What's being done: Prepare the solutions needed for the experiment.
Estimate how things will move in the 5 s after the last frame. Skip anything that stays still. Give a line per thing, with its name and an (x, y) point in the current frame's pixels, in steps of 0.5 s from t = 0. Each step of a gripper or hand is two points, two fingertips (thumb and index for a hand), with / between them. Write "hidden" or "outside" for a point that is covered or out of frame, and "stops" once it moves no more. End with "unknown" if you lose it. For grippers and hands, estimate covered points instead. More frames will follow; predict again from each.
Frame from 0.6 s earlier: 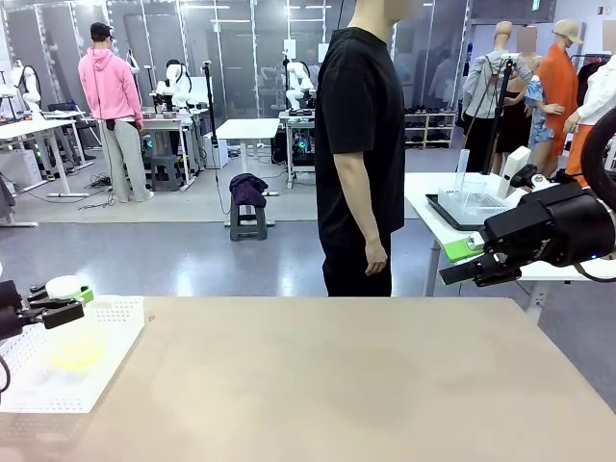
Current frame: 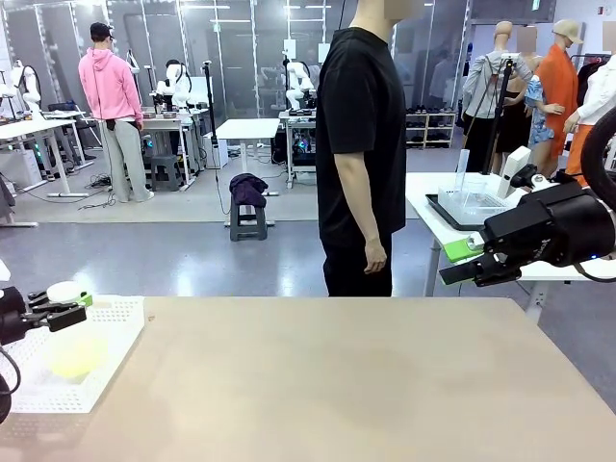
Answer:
robot's left gripper: (97, 299)/(93, 295) (102, 299)/(95, 293) (102, 304)/(89, 292) (101, 305)/(86, 291) (75, 314)/(56, 297) (35, 322)/(17, 303) outside (11, 204)/outside (49, 234)/(45, 185) (40, 237)/(36, 189) (5, 216)/(23, 194)

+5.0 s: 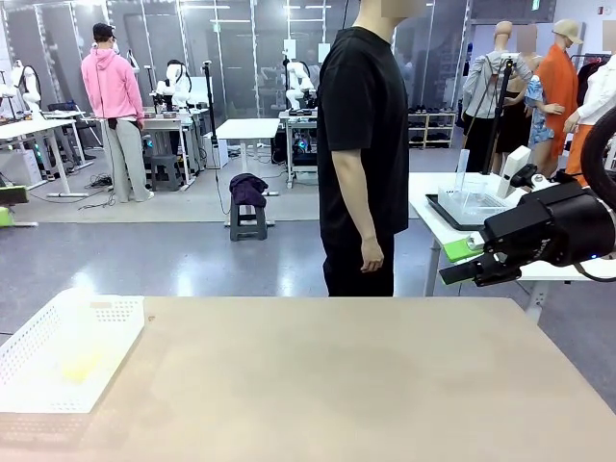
hand on the left: (382, 263)/(373, 270) (381, 262)/(373, 270) (380, 262)/(372, 269) (380, 262)/(372, 269) (379, 262)/(372, 269) (378, 263)/(370, 269) (375, 265)/(369, 270) (374, 267)/(368, 271) (371, 267)/(364, 271) (367, 267)/(361, 271) (363, 267)/(358, 271)
hand on the right: outside outside outside (425, 99)/(427, 100) (433, 4)/(441, 0) (430, 3)/(439, 0) (439, 115)/(449, 125) outside outside outside (403, 229)/(400, 235)
robot's left gripper: (5, 216)/(23, 194) outside/(11, 193) outside/(14, 197) outside outside (6, 159)/(44, 208) (52, 180)/(81, 229) (61, 188)/(89, 237) stops

